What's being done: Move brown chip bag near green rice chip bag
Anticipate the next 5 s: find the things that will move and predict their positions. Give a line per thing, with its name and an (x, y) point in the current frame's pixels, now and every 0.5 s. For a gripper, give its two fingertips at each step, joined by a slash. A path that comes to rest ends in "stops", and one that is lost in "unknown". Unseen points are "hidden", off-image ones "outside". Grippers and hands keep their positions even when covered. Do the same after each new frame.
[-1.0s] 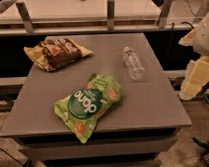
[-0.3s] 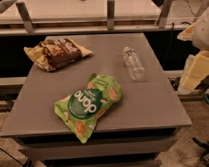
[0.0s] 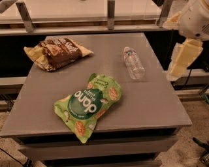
robot gripper: (171, 79)/(164, 26) (154, 67)/(144, 16) (148, 64)/(138, 12) (135, 51)/(122, 4) (119, 41)/(105, 0) (108, 41)/(97, 1) (104, 40)/(93, 2) (97, 47)/(77, 8) (88, 55)/(59, 19) (81, 62)/(50, 28) (74, 64)/(45, 32)

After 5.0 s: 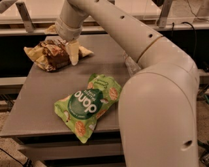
brown chip bag: (57, 54) (57, 54) (56, 53) (56, 53) (56, 53) (60, 51) (65, 48) (72, 46) (82, 46) (83, 48) (80, 46)
robot gripper: (74, 64)/(45, 32) (68, 59)/(52, 39) (62, 53)/(56, 45) (62, 53)/(57, 47) (62, 53)/(58, 49) (67, 47)/(64, 43) (72, 41)/(69, 38) (79, 37)/(76, 34) (89, 37)/(86, 33) (91, 38)/(88, 35) (88, 37)/(85, 33)

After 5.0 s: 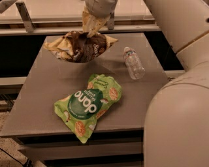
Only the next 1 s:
brown chip bag: (80, 46) (80, 52) (83, 68)
robot gripper: (88, 37)/(85, 33) (92, 39)/(81, 30) (102, 45)/(69, 19)

